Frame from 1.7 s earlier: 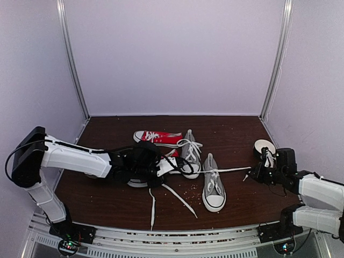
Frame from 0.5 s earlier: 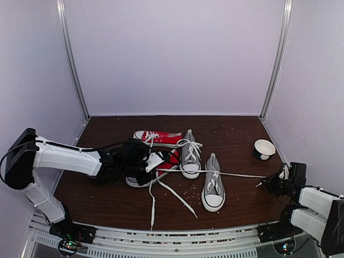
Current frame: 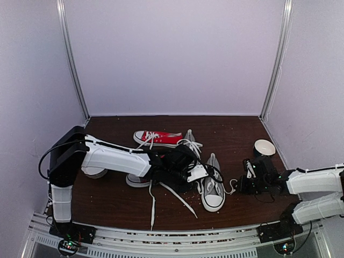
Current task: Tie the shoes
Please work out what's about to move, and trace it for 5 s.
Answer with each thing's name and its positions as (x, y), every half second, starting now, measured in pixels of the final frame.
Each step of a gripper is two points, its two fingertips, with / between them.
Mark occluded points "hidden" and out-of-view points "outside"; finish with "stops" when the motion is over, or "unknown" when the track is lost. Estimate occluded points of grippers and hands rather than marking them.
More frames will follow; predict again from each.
robot's left gripper: (194, 182)/(194, 182) (200, 188)/(200, 188) (193, 192)/(193, 192) (185, 152)/(185, 152) (185, 147)/(185, 147) (185, 141)/(185, 141) (183, 141)/(183, 141) (182, 152)/(182, 152) (198, 189)/(198, 192) (194, 179)/(193, 186) (204, 170)/(204, 177)
robot's right gripper: (234, 186)/(234, 186) (219, 185)/(219, 185) (219, 183)/(219, 183) (237, 175)/(239, 175) (217, 173)/(226, 165) (197, 164)/(201, 158) (199, 164)/(202, 161) (203, 162)/(203, 162) (206, 165)/(206, 165) (208, 165)/(208, 165) (209, 163)/(209, 163)

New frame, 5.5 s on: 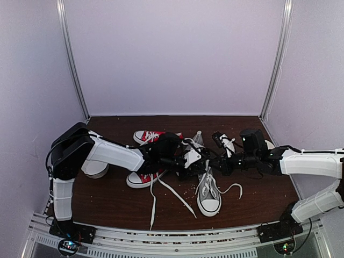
robot's right gripper: (208, 163)/(208, 163) (208, 164)/(208, 164) (207, 165)/(207, 165) (222, 159)/(229, 156) (237, 178)/(248, 176) (239, 189)/(239, 189) (209, 138)/(209, 138) (192, 144)/(199, 143) (207, 154)/(213, 153) (211, 165)/(212, 151) (209, 173)/(207, 160)

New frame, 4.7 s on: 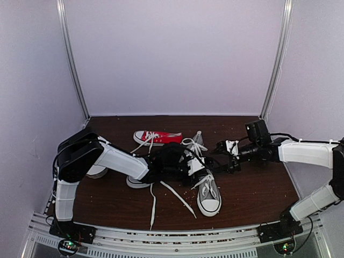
robot's left gripper: (208, 174)/(208, 174) (207, 174)/(207, 174) (207, 174)/(207, 174) (200, 165)/(202, 178) (181, 148)/(186, 157) (182, 164)/(184, 174) (184, 170)/(184, 170) (195, 170)/(195, 170) (225, 177)/(225, 177) (230, 178)/(230, 178) (228, 177)/(225, 191)
robot's right gripper: (212, 170)/(210, 154) (208, 171)/(206, 160) (206, 165)/(206, 165) (206, 164)/(206, 164) (206, 165)/(206, 165) (206, 166)/(206, 166) (206, 166)/(206, 166) (209, 162)/(209, 162) stops

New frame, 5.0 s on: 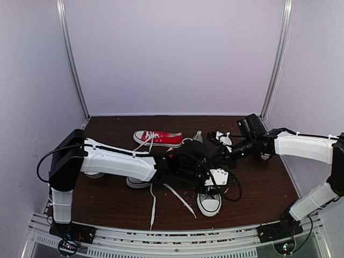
robot's left gripper: (227, 177)/(224, 192) (197, 161)/(198, 172) (203, 169)/(205, 177) (207, 170)/(208, 177) (208, 174)/(208, 174) (206, 175)/(206, 175) (206, 175)/(206, 175) (205, 175)/(205, 176) (204, 175)/(205, 176) (203, 171)/(204, 178) (200, 172)/(202, 178)
robot's right gripper: (209, 161)/(209, 161) (207, 163)/(207, 163) (205, 162)/(205, 162) (205, 162)/(205, 162) (207, 162)/(208, 159) (217, 151)/(220, 149) (208, 169)/(211, 167) (208, 173)/(211, 170) (209, 173)/(210, 172) (211, 171)/(211, 171) (210, 170)/(211, 169)

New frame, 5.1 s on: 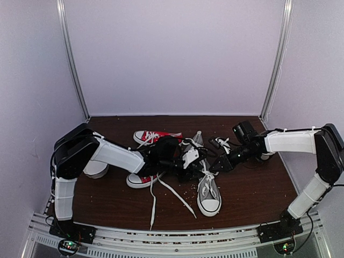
robot's left gripper: (203, 169)/(204, 175) (204, 169)/(205, 175) (203, 168)/(205, 174) (202, 168)/(204, 174) (198, 167)/(201, 175) (198, 150)/(205, 158) (197, 157)/(203, 163) (201, 162)/(201, 162) (201, 161)/(201, 161) (198, 159)/(201, 162) (190, 163)/(193, 170)
robot's right gripper: (210, 170)/(212, 168) (207, 168)/(209, 166) (206, 172)/(208, 169) (207, 173)/(208, 172) (208, 169)/(209, 169) (207, 172)/(208, 171) (208, 174)/(210, 172) (216, 165)/(219, 161) (222, 178)/(222, 169) (220, 182)/(218, 173) (218, 179)/(218, 179)

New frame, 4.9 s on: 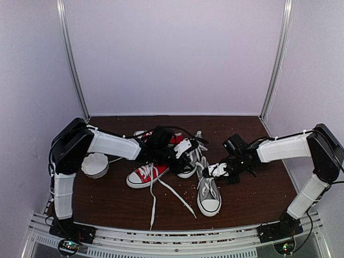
robot's left gripper: (190, 162)/(193, 169) (193, 160)/(194, 169) (196, 160)/(196, 167) (197, 164)/(197, 165) (199, 165)/(199, 165) (198, 178)/(198, 178) (196, 180)/(196, 180) (196, 178)/(196, 178) stops
robot's right gripper: (218, 179)/(218, 179) (219, 175)/(219, 175) (222, 174)/(222, 174) (224, 176)/(224, 176) (228, 184)/(228, 184) (233, 190)/(233, 190) (236, 188)/(236, 188) (233, 187)/(233, 183) (217, 170)/(218, 161) (208, 168)/(209, 161) (211, 176)/(211, 172)

